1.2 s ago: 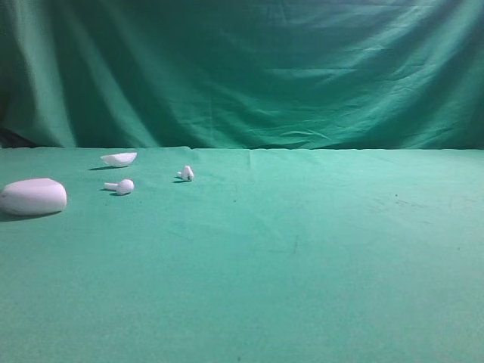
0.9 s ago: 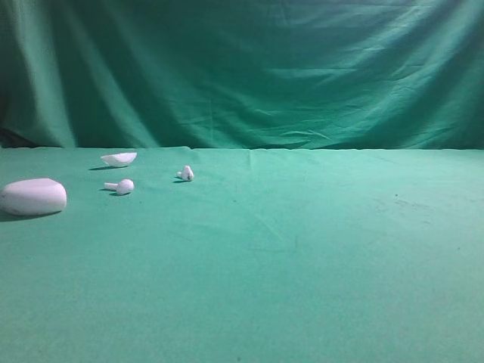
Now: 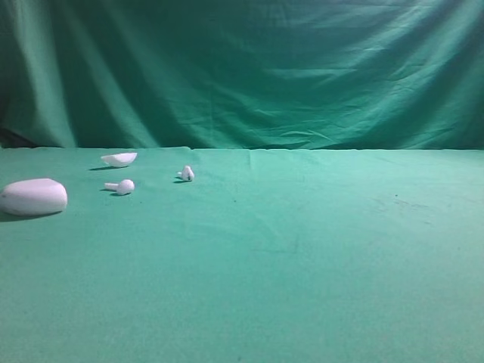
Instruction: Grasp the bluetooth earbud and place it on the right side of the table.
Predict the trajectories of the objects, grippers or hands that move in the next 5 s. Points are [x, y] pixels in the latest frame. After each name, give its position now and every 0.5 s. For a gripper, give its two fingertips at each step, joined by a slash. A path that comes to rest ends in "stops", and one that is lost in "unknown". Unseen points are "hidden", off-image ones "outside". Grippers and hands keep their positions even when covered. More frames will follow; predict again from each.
white bluetooth earbud: [186, 173] [186, 173] [186, 173] [186, 173] [186, 173] [212, 151] [272, 101] [332, 51] [400, 68] [478, 187] [479, 192]
black robot gripper: outside outside [349, 20]/[365, 24] [280, 83]/[304, 84] [210, 146]/[244, 145] [199, 159]/[236, 156] [262, 107]/[294, 104] [325, 56]/[352, 53] [392, 73]/[414, 71] [464, 195]/[481, 193] [452, 180]/[482, 178]

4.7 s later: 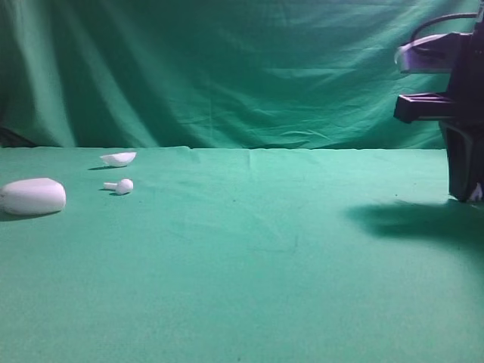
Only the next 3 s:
black robot gripper: [462, 202]/[482, 200] [444, 163]/[482, 161] outside outside outside outside outside

